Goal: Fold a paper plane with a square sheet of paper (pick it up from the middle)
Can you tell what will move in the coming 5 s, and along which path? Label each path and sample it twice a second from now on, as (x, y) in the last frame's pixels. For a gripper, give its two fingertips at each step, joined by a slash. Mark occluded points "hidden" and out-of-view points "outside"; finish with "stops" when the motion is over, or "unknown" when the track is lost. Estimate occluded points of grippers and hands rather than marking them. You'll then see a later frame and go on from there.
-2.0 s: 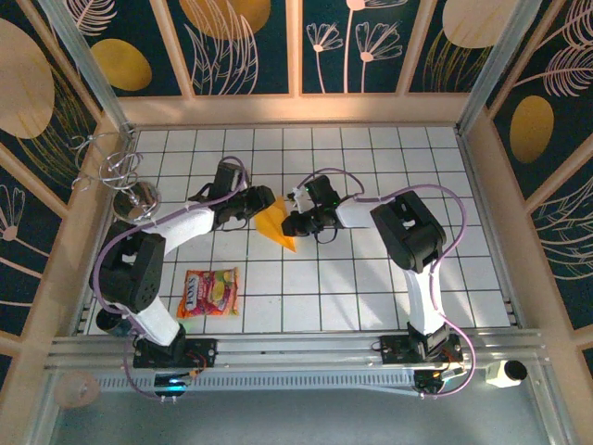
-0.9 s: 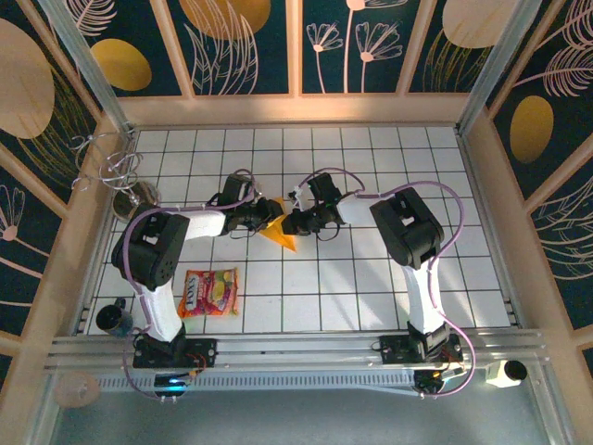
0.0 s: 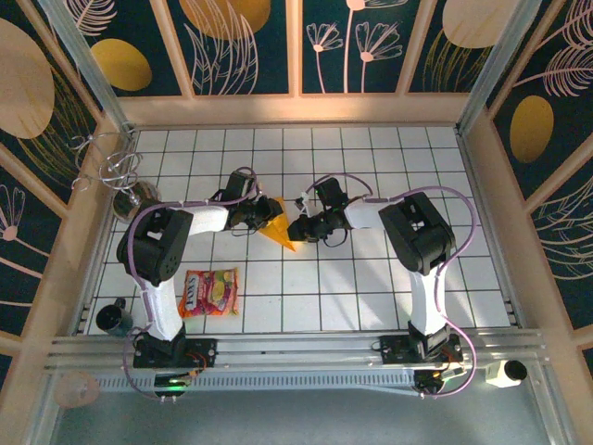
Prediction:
robot's right gripper: (287, 239)/(290, 239) (288, 240)/(291, 240) (289, 241)/(292, 241) (291, 243)/(293, 243) (291, 243)/(293, 243) (292, 236)/(298, 236) (281, 236)/(283, 236) (283, 239)/(286, 239) (285, 240)/(287, 240) (285, 241)/(287, 241) (291, 220)/(294, 220)

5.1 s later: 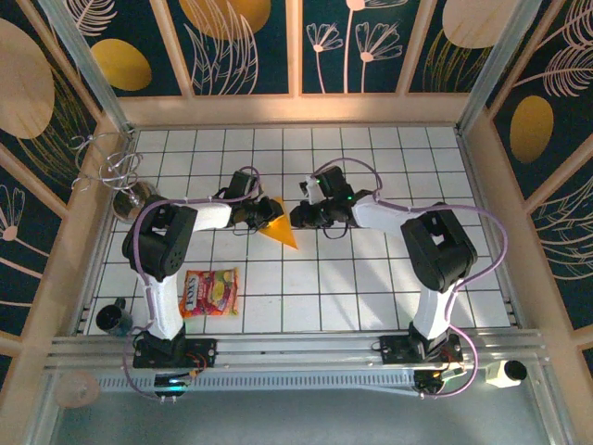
robot's right gripper: (290, 222)/(292, 222) (286, 240)/(288, 240) (291, 246)/(293, 246) (293, 249)/(295, 249) (290, 244)/(293, 244) (287, 238)/(289, 238) (290, 240)/(291, 240) (293, 245)/(294, 245) (297, 244)/(298, 244) (288, 236)/(288, 236) (289, 236)/(289, 236)

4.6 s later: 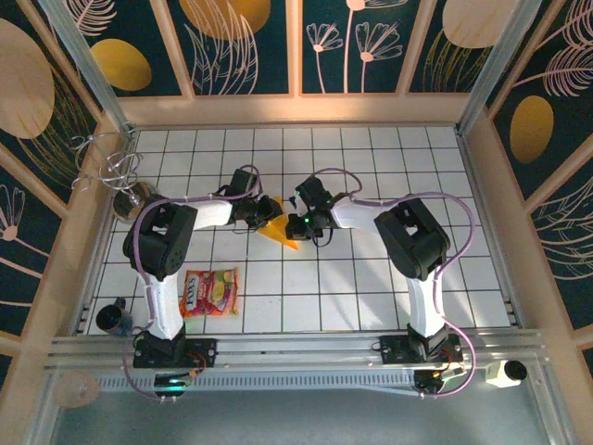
robot's left gripper: (276, 217)/(280, 214) (275, 211)/(277, 210) (282, 227)/(283, 226) (279, 226)/(281, 225) (253, 200)/(255, 199) (251, 190)/(253, 189) (269, 213)/(271, 212) (268, 211)/(269, 210) (267, 210)/(269, 209) (267, 210)/(269, 209) (267, 205)/(274, 201)
robot's right gripper: (288, 236)/(288, 236) (289, 236)/(289, 236) (288, 237)/(289, 237) (290, 238)/(290, 238) (290, 238)/(290, 238) (290, 238)/(290, 238) (289, 236)/(289, 236) (280, 215)/(280, 215) (281, 226)/(282, 226) (295, 244)/(295, 244) (297, 226)/(302, 227)

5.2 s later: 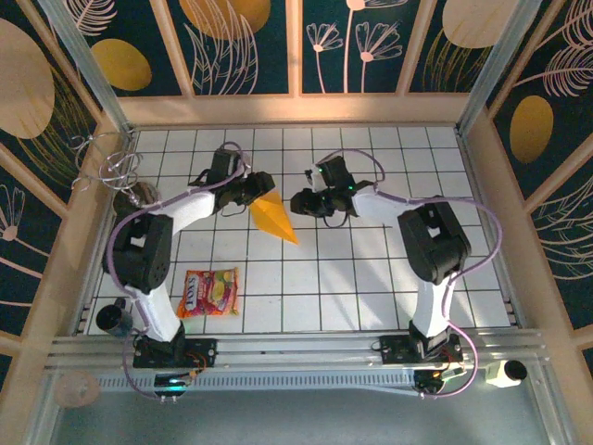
orange folded paper: (271, 216) (271, 216) (275, 205) (280, 186) (274, 174) (272, 171) (271, 171) (268, 174) (263, 177) (258, 181) (256, 185)
robot's left gripper: (262, 192)/(272, 185) (249, 212)/(258, 203) (251, 210)/(259, 200) (252, 189)/(261, 177) (267, 180)/(272, 171) (276, 181)/(279, 176) (278, 177)/(278, 176) (268, 181)/(269, 181) (250, 180)/(251, 180) (250, 194)/(251, 195) (253, 196)/(256, 198)
robot's right gripper: (291, 208)/(298, 210) (279, 202)/(285, 203) (278, 206)/(278, 206) (284, 182)/(284, 182) (282, 163)/(282, 163) (281, 160)/(281, 160) (282, 161)/(282, 162) (311, 155)/(318, 161) (341, 165)/(351, 171) (347, 169)/(357, 176) (344, 175)/(353, 181)

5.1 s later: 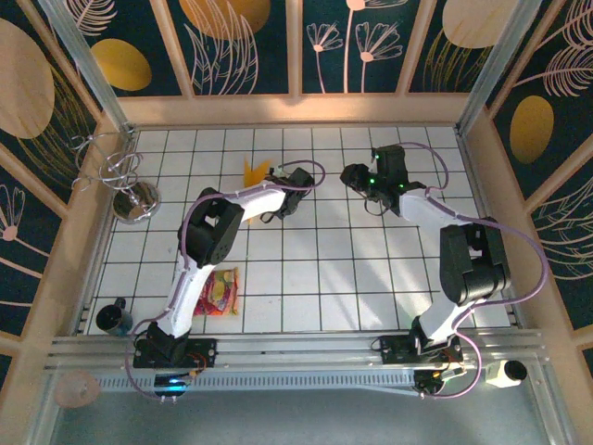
orange folded paper: (257, 186) (256, 192) hidden (260, 195) (261, 195) (267, 195) (277, 200) (287, 208) (287, 208) (287, 208) (292, 206)
robot's left gripper: (253, 196)/(257, 198) (254, 196)/(261, 199) (263, 198)/(275, 200) (283, 205)/(300, 203) (249, 192)/(269, 185) (244, 199)/(263, 192) (263, 214)/(272, 209) (268, 218)/(272, 215) (268, 218)/(272, 215) (267, 218)/(272, 215) (266, 209)/(274, 205)
robot's right gripper: (343, 175)/(353, 182) (342, 175)/(352, 182) (342, 175)/(352, 182) (341, 174)/(352, 182) (336, 172)/(348, 181) (332, 177)/(343, 186) (317, 194)/(327, 204) (295, 219)/(301, 225) (291, 215)/(295, 220) (290, 212)/(292, 215) (298, 213)/(298, 214)

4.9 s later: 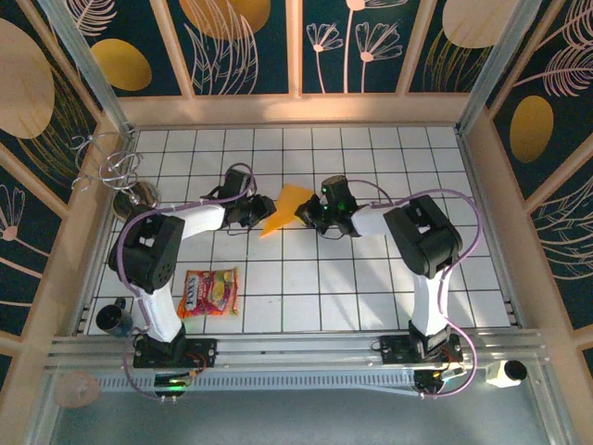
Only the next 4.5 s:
orange folded paper: (288, 207) (308, 201) (313, 204) (315, 205) (316, 207) (319, 209) (323, 212) stops
robot's left gripper: (266, 215)/(273, 210) (278, 205)/(296, 205) (290, 207)/(305, 217) (297, 214)/(306, 224) (300, 218)/(305, 223) (303, 224)/(304, 224) (310, 231)/(310, 231) (316, 225)/(316, 225) (318, 226)/(318, 226) (320, 230)/(320, 230)
robot's right gripper: (295, 215)/(295, 215) (312, 206)/(312, 206) (316, 209)/(316, 209) (316, 210)/(316, 210) (315, 210)/(315, 211) (315, 205)/(321, 216) (338, 197)/(346, 209) (341, 202)/(353, 213) (337, 207)/(350, 216) (331, 209)/(343, 216)

